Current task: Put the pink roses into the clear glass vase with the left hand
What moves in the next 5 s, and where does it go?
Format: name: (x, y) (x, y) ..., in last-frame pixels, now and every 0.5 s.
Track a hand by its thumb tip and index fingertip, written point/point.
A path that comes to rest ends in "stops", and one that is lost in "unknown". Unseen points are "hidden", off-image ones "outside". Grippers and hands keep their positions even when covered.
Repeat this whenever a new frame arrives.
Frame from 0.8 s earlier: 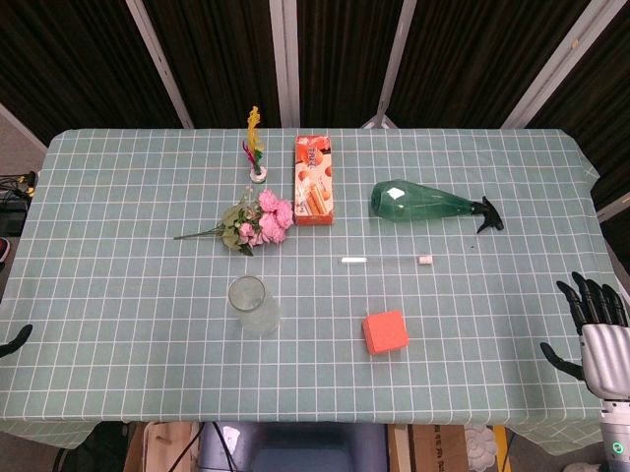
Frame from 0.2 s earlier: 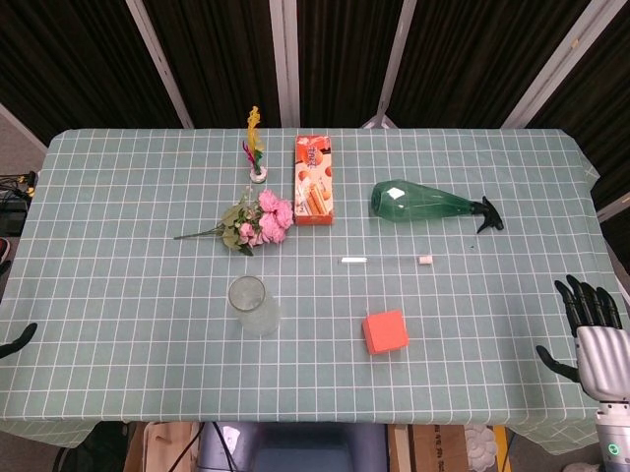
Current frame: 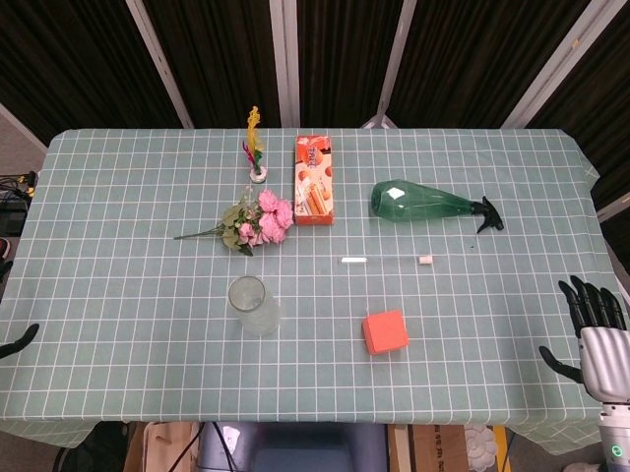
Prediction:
pink rose bouquet: (250, 222) (250, 222) (250, 222) (250, 222) (250, 222) (250, 222) (249, 221) (249, 220) (250, 218) (218, 195) (210, 199)
left robot hand: (37, 325)/(12, 262) (66, 302)/(50, 235) (138, 254)/(136, 188) (188, 253)/(187, 191) (227, 252)/(227, 191) (244, 248)/(246, 193) (249, 243)/(252, 197) (252, 237)/(255, 199) (250, 233)/(255, 199) (216, 223)/(212, 172) (196, 245)/(194, 175)
right robot hand: (540, 347)/(560, 281) (541, 347)/(561, 281) (549, 344)/(573, 279) (549, 343)/(571, 279) (549, 343)/(571, 278) (550, 342)/(572, 278) (551, 342)/(574, 278) (551, 342)/(574, 278) (550, 342)/(574, 278) stops

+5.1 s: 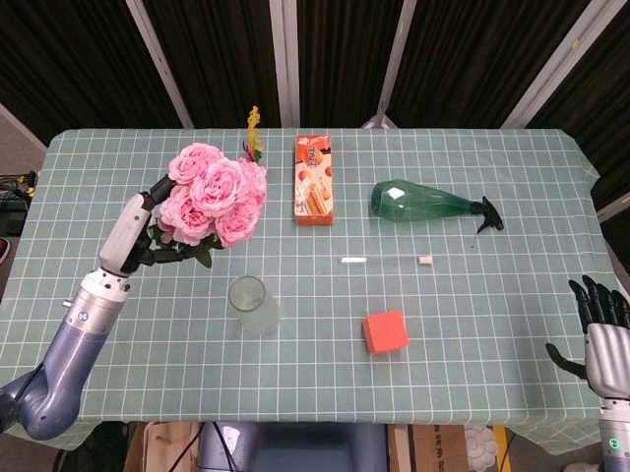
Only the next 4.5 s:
pink rose bouquet: (210, 202) (239, 219) (256, 247) (255, 259) (250, 280) (251, 272) (229, 272) (249, 279) (258, 288) (259, 290)
left robot hand: (193, 252)/(192, 177) (228, 271)/(209, 202) (244, 295)/(232, 222) (245, 302)/(236, 236) (239, 313)/(235, 256) (237, 322)/(231, 253) (220, 329)/(214, 259) (224, 331)/(229, 254) (204, 327)/(221, 250) (102, 319)/(89, 252)
right robot hand: (547, 344)/(570, 280) (551, 344)/(576, 280) (554, 343)/(581, 280) (555, 343)/(583, 280) (558, 343)/(587, 280) (558, 343)/(586, 281) (556, 343)/(583, 281) (557, 343)/(584, 281) (557, 344)/(585, 282) (550, 347)/(572, 285)

